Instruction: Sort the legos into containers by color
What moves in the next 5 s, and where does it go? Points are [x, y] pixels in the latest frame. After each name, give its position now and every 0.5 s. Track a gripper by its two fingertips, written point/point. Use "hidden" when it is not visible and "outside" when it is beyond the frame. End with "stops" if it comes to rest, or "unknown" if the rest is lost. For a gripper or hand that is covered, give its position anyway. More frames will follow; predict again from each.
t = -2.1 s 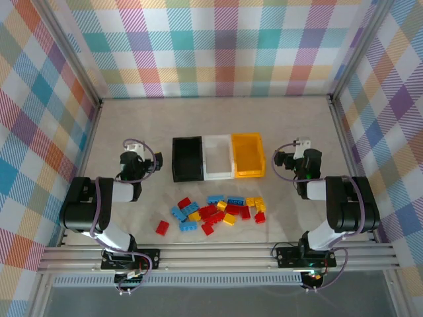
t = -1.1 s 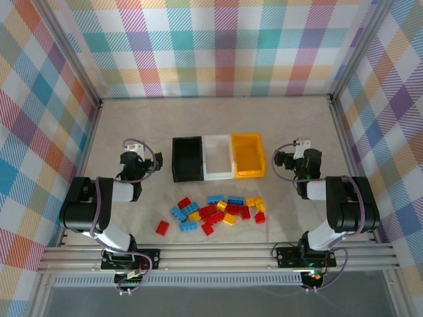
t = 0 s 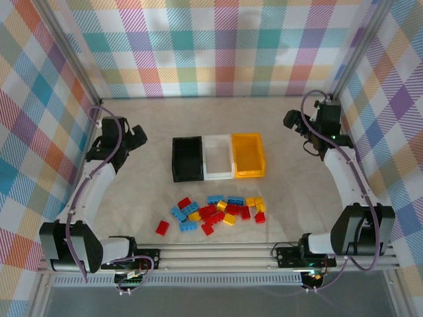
robot's left gripper: [115, 145]/[138, 134] [124, 162]/[146, 148] [137, 174]/[157, 161] [151, 183]/[172, 173] [167, 204]/[189, 197] [170, 208]/[191, 200] stops
robot's right gripper: [289, 118]/[310, 128] [277, 120]/[296, 131] [264, 139]/[285, 147] [258, 159]/[279, 167] [248, 190]/[269, 194] [258, 209]/[274, 212] [259, 208]/[271, 210] [256, 205]/[267, 206] stops

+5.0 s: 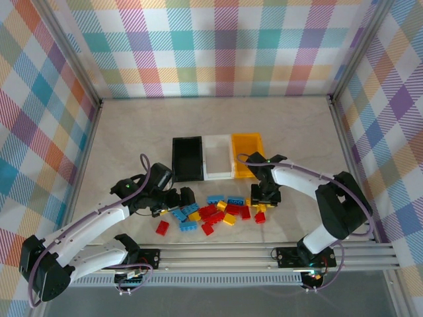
long yellow brick: [261, 205] [267, 208] [267, 208] [269, 205] [266, 185] [250, 159] [247, 157] stops
robot's left gripper: [169, 209]/[192, 202] [171, 208]/[194, 201] [170, 208]/[193, 202] [170, 209]/[193, 202] [171, 208]/[193, 202] [166, 208]/[189, 202] [159, 211]/[183, 205] [160, 210]/[183, 205] [163, 205]/[186, 200] [164, 211]/[187, 204] [164, 211]/[187, 205]
robot's right gripper: [258, 205]/[268, 206] [262, 208]/[275, 210] [263, 212]/[274, 213] [267, 207]/[272, 207] [263, 181]/[269, 182] [243, 156]/[248, 156] [242, 158]/[250, 158] [244, 146]/[253, 146] [256, 186]/[268, 187] [259, 215]/[271, 216] [259, 221]/[269, 223]

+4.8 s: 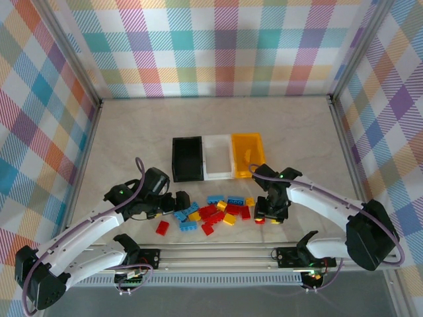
small red brick: [260, 218] [260, 218] [262, 219] hidden hidden [216, 153] [220, 155] [215, 157] stops
robot's left gripper: [164, 211]/[187, 205] [164, 211]/[187, 205] [164, 211]/[186, 205] [163, 211]/[186, 205] [152, 211]/[176, 205] [145, 217]/[169, 209] [141, 225]/[166, 217] [140, 228]/[165, 222] [142, 231]/[164, 225] [152, 227]/[173, 223] [156, 228]/[176, 225]
robot's right gripper: [259, 219]/[271, 222] [256, 222]/[267, 224] [256, 222]/[265, 224] [257, 216]/[264, 217] [233, 171]/[240, 171] [212, 156]/[218, 155] [215, 158]/[222, 158] [211, 156]/[221, 156] [216, 141]/[227, 142] [230, 160]/[242, 161] [231, 163]/[243, 164]

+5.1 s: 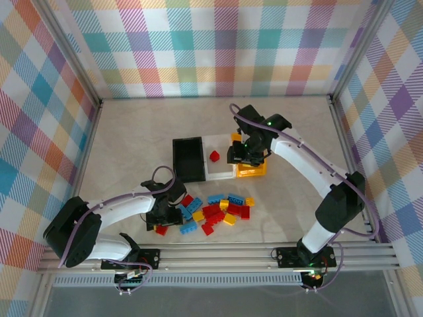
red brick: [163, 228] [165, 229] [170, 210] [179, 183] [196, 176] [213, 169] [223, 165] stops
robot's left gripper: [157, 228]/[176, 225] [160, 228]/[172, 226] [158, 226]/[165, 225] [182, 169]/[190, 168] [218, 154]/[225, 155] [220, 158]/[227, 159] [218, 159]/[228, 161] [206, 154]/[219, 155] [175, 193]/[192, 192] [171, 193]/[188, 191] [170, 194]/[188, 192]
robot's right gripper: [231, 163]/[243, 164] [233, 165]/[245, 167] [236, 169]/[247, 170] [251, 181]/[263, 183] [259, 193]/[271, 195] [258, 194]/[270, 197] [256, 194]/[268, 196] [254, 196]/[266, 199] [247, 219]/[259, 220] [242, 219]/[255, 220] [239, 215]/[251, 216]

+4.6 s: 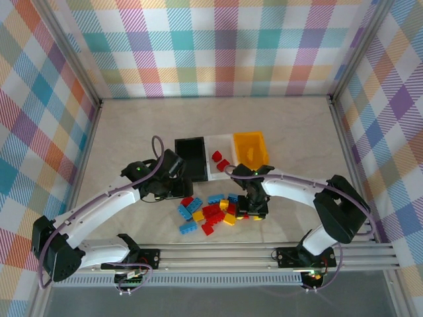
red brick: [245, 213] [247, 211] [249, 210] [247, 196] [241, 179] [225, 162] [219, 161] stops
blue brick: [236, 199] [235, 194] [235, 190] stops
robot's left gripper: [170, 193]/[188, 192] [170, 194]/[188, 193] [171, 195]/[189, 193] [173, 193]/[191, 191] [174, 191]/[191, 188] [166, 196]/[185, 192] [158, 201]/[179, 196] [157, 203]/[177, 198] [157, 203]/[177, 198] [160, 202]/[180, 198] [186, 200]/[206, 202]
robot's right gripper: [241, 218]/[253, 219] [240, 215]/[252, 215] [246, 210]/[251, 210] [251, 207]/[256, 207] [240, 177]/[245, 178] [219, 160]/[224, 160] [216, 161]/[221, 160] [215, 162]/[222, 162] [214, 160]/[222, 160] [224, 151]/[234, 152] [255, 186]/[266, 189]

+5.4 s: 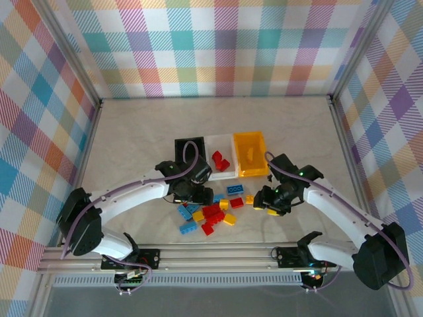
red brick: [187, 201] [187, 201] [187, 201] [186, 201] [184, 203] [182, 204] [179, 203] [176, 202] [184, 188] [194, 170] [211, 159]
robot's left gripper: [187, 200]/[207, 202] [176, 195]/[194, 196] [173, 193]/[191, 196] [175, 193]/[193, 196] [175, 200]/[192, 203] [172, 201]/[188, 205] [174, 202]/[186, 204] [172, 200]/[183, 202] [173, 196]/[184, 197] [190, 167]/[202, 167] [217, 152]/[228, 153]
robot's right gripper: [256, 208]/[267, 212] [255, 208]/[266, 212] [254, 206]/[265, 210] [251, 203]/[262, 207] [251, 203]/[261, 207] [251, 203]/[261, 208] [251, 203]/[261, 208] [249, 202]/[260, 207] [249, 202]/[260, 206] [251, 200]/[262, 205] [254, 200]/[266, 204]

